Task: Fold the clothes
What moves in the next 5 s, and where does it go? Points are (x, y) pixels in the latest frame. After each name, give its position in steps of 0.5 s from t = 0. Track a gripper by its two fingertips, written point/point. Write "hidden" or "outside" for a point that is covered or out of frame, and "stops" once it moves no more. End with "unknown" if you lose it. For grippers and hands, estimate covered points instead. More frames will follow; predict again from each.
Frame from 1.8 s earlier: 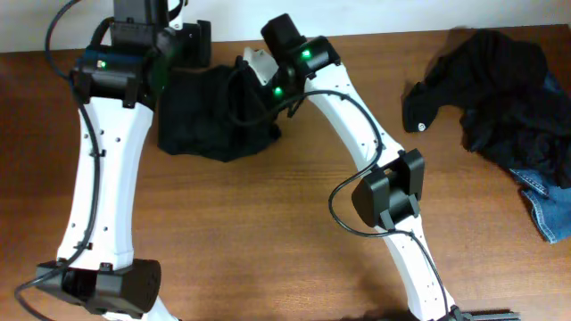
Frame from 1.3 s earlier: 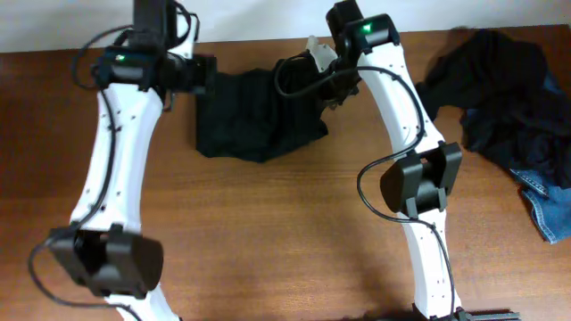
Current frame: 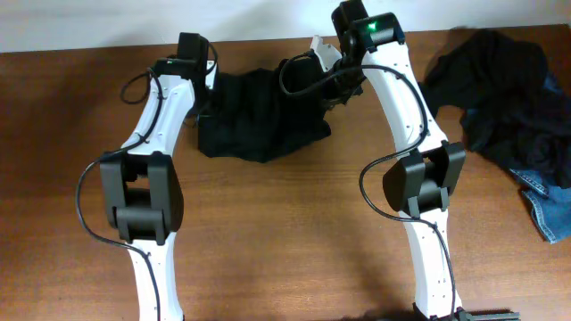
black garment: (261, 111) (263, 111) (259, 111) (254, 109) (247, 106) (252, 113) (220, 126) (201, 134) (236, 120) (270, 106) (284, 101)
robot's left gripper: (195, 109)/(222, 110) (205, 117)/(221, 117) (206, 119)/(208, 119) (196, 116)/(198, 116) (160, 115)/(178, 117) (144, 113)/(182, 117) (93, 51)/(151, 61) (84, 48)/(146, 58) (79, 57)/(138, 59) (116, 70)/(166, 72) (204, 90)/(204, 90)
robot's right gripper: (314, 104)/(316, 104) (315, 104)/(316, 104) (315, 104)/(316, 104) (316, 103)/(317, 103) (316, 103)/(318, 103) (304, 92)/(306, 92) (207, 122)/(208, 121) (227, 123)/(229, 122) (282, 103)/(284, 103) (340, 88)/(341, 88) (337, 89)/(338, 89)

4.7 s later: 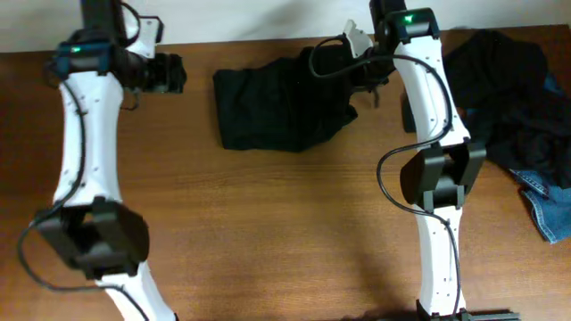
black garment: (284, 101) (284, 101) (284, 101) (278, 102) (259, 100) (256, 100) (260, 100) (253, 96) stops
robot's left gripper: (149, 79)/(185, 80) (215, 96)/(215, 96) (227, 104)/(227, 104) (230, 113)/(230, 113) (235, 110)/(235, 110) (235, 111)/(235, 111) (240, 110)/(240, 110) (216, 78)/(216, 78) (205, 75)/(205, 75) (169, 60)/(169, 60) (187, 63)/(187, 63)
robot's right gripper: (337, 89)/(339, 89) (337, 89)/(339, 89) (337, 90)/(339, 90) (330, 91)/(332, 91) (237, 105)/(238, 104) (235, 104)/(237, 103) (245, 102)/(247, 101) (241, 102)/(242, 101) (240, 102)/(241, 101) (217, 112)/(247, 90) (238, 45)/(276, 25)

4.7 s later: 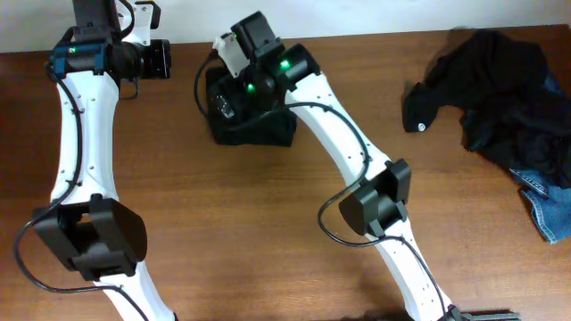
black garment: (253, 96) (253, 96) (253, 96) (252, 96) (246, 95) (245, 95) (238, 104) stops
robot's left gripper: (169, 61)/(169, 61) (211, 72)/(211, 72) (266, 66)/(266, 66) (261, 76)/(261, 76) (247, 85)/(247, 85) (249, 88)/(249, 88) (233, 91)/(233, 91) (192, 65)/(199, 65) (168, 73)/(176, 72) stops
robot's right gripper: (211, 101)/(242, 78) (294, 19)/(336, 11) (354, 23)/(396, 26) (355, 31)/(396, 33) (354, 34)/(396, 36) (333, 47)/(374, 47) (315, 44)/(355, 41) (293, 60)/(316, 57) (252, 105)/(252, 105) (236, 116)/(236, 116) (236, 122)/(236, 122)

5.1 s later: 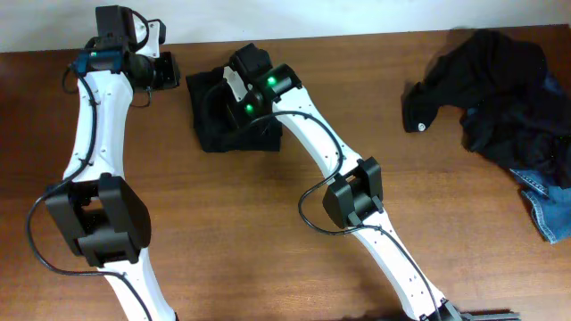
black garment: (236, 104) (237, 104) (237, 104) (237, 103) (236, 103) (218, 106) (175, 113) (133, 114) (104, 113) (83, 116) (76, 119)
robot's left gripper: (170, 75)/(177, 74) (169, 76)/(177, 75) (204, 78)/(222, 80) (273, 73)/(299, 88) (268, 91)/(292, 105) (248, 104)/(268, 119) (196, 122)/(219, 131) (159, 132)/(184, 133) (118, 143)/(145, 138) (79, 147)/(108, 137) (61, 155)/(89, 144)
robot's right gripper: (236, 122)/(236, 122) (231, 93)/(252, 86) (297, 55)/(333, 53) (348, 60)/(384, 64) (349, 62)/(384, 66) (349, 62)/(384, 66) (349, 62)/(384, 66) (342, 65)/(378, 66) stops

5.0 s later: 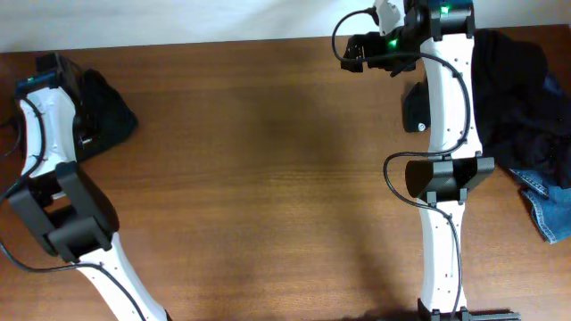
robot's left gripper: (61, 155)/(89, 144) (39, 160)/(68, 147) (105, 76)/(140, 73) (147, 93)/(177, 93) (130, 106)/(161, 106) (131, 132)/(161, 133) (152, 129)/(182, 131) (135, 99)/(169, 107) (113, 104)/(149, 114) (121, 138)/(152, 146) (127, 148)/(157, 153)

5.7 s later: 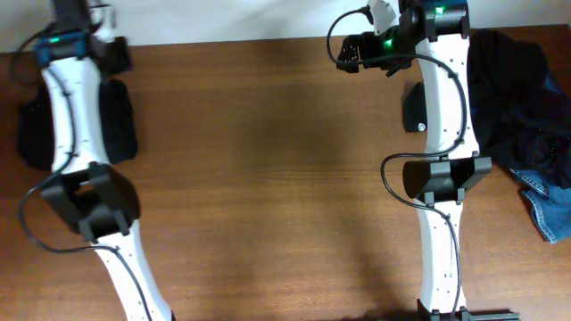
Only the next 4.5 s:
robot's left gripper: (115, 60)/(115, 60) (85, 90)/(85, 90) (100, 94)/(100, 94) (96, 88)/(96, 88) (55, 91)/(55, 91) (47, 104)/(47, 104) (61, 109)/(61, 109) (18, 77)/(69, 71) (132, 55)/(178, 63) (140, 55)/(186, 64)
robot's right gripper: (338, 65)/(373, 63) (338, 67)/(373, 65) (338, 68)/(373, 66) (337, 69)/(372, 67) (336, 69)/(371, 66) (336, 71)/(371, 68) (336, 71)/(371, 68) (336, 60)/(371, 57) (406, 40)/(449, 41) (420, 36)/(465, 37)

